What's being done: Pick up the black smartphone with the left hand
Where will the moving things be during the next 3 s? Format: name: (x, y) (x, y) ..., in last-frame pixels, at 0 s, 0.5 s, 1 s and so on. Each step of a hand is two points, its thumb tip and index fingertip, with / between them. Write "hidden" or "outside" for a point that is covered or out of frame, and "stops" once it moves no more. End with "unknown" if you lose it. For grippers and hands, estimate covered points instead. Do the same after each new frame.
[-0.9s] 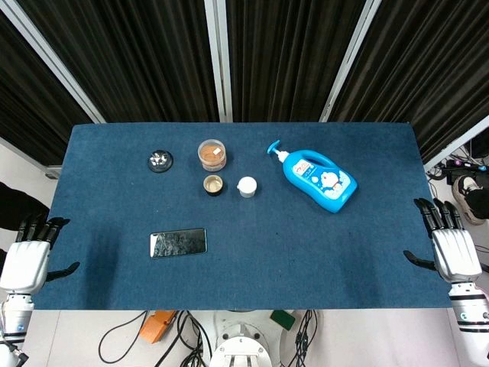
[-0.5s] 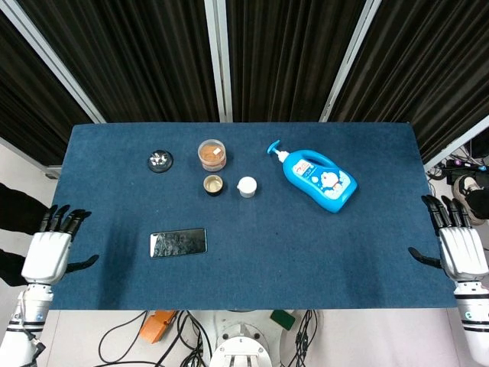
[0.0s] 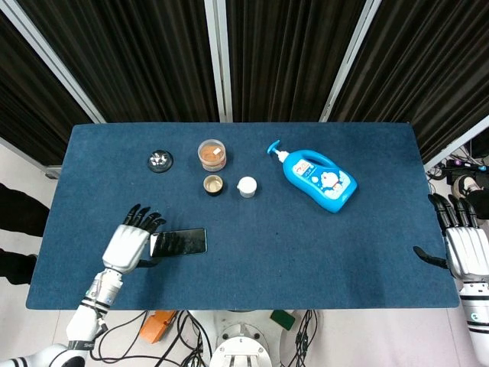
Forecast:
black smartphone: (178, 242) (178, 242) (178, 242) (177, 241) (176, 239) (174, 230) (176, 221)
left hand: (160, 261)/(165, 222) (175, 265)/(180, 231) (170, 260)/(174, 229) (168, 256)/(175, 228) (167, 250)/(175, 228) (167, 236)/(174, 222) (167, 227)/(178, 209)
right hand: (413, 248)/(429, 195) (413, 246)/(427, 194) (413, 248)/(428, 195) (414, 248)/(430, 196) (415, 249)/(431, 197) (417, 251)/(435, 200) (421, 253)/(439, 202)

